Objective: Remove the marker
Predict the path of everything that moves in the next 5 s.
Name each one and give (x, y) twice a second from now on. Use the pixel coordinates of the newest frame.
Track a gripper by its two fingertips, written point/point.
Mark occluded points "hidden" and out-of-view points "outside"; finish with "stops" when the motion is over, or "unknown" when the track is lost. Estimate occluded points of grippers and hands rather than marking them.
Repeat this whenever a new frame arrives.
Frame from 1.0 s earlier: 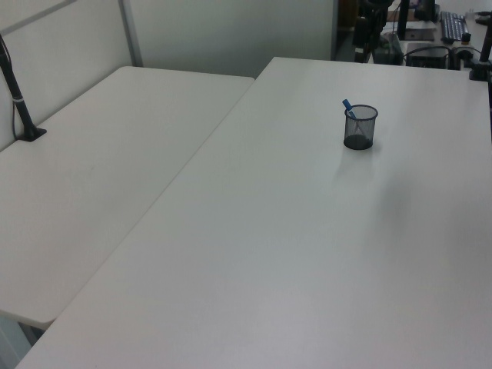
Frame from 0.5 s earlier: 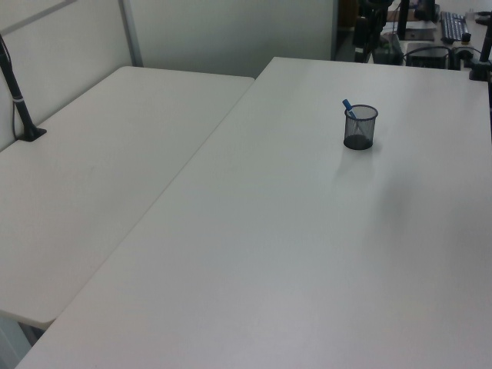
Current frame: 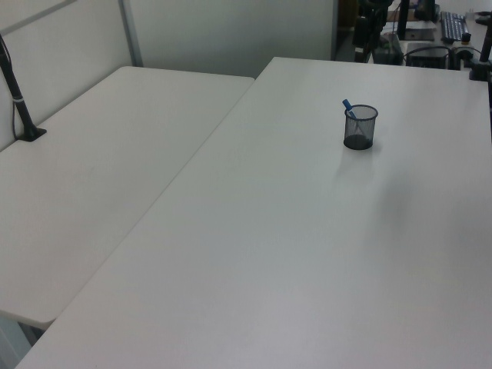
blue and white marker: (357, 121) (357, 121) (357, 121) (357, 121) (357, 121) (358, 119) (357, 106) (364, 72) (390, 84) (379, 130) (358, 160)
gripper: (373, 48)/(360, 61) (376, 40)/(367, 54) (370, 41)/(366, 58) (355, 71)/(350, 89) (351, 93)/(346, 108) (347, 103)/(345, 107) (344, 88)/(342, 91) (352, 47)/(350, 50) (375, 67)/(373, 70) (357, 122)/(355, 124) (336, 150)/(333, 153)

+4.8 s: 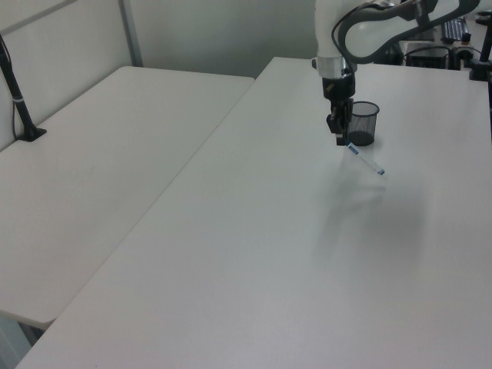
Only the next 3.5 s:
blue and white marker: (363, 157) (347, 165) (339, 171) stops
gripper: (344, 142)/(342, 145) (323, 158)/(321, 161) (317, 164)/(315, 168) (319, 147)/(308, 163) (338, 102)/(324, 120) (374, 62)/(358, 79) (382, 54)/(366, 68) (375, 48)/(364, 62)

